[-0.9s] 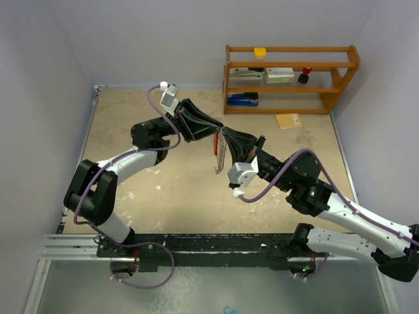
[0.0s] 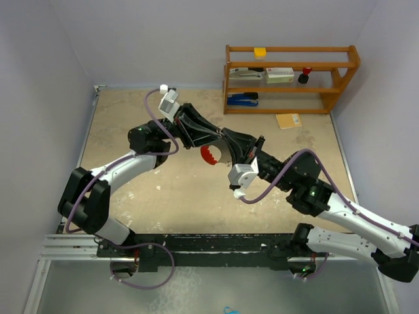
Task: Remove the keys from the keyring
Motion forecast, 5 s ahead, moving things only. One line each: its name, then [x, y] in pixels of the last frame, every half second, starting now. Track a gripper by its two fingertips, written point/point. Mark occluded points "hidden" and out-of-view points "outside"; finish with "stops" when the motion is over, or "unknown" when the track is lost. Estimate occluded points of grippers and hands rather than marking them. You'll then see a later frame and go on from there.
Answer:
metal keyring holder with red grip: [217, 151] [218, 149] [218, 142] [213, 136] [205, 136] [197, 135] [196, 140] [194, 143] [193, 145] stops
robot's left gripper: [225, 134]/[224, 136] [224, 132]/[224, 133] [221, 123]/[220, 123] [215, 107]/[215, 107] [202, 111]/[203, 111] [202, 124]/[202, 124] [188, 119]/[189, 119] [183, 133]/[183, 132] [174, 131]/[182, 130] [160, 134]/[173, 133] [155, 123]/[172, 124]
robot's right gripper: [221, 130]/[222, 130] [222, 127]/[222, 127] [225, 126]/[226, 126] [226, 123]/[226, 123] [239, 98]/[240, 98] [238, 118]/[239, 118] [233, 130]/[233, 130] [229, 137]/[229, 137] [226, 134]/[226, 134] [223, 138]/[227, 136] [223, 134]/[228, 131]

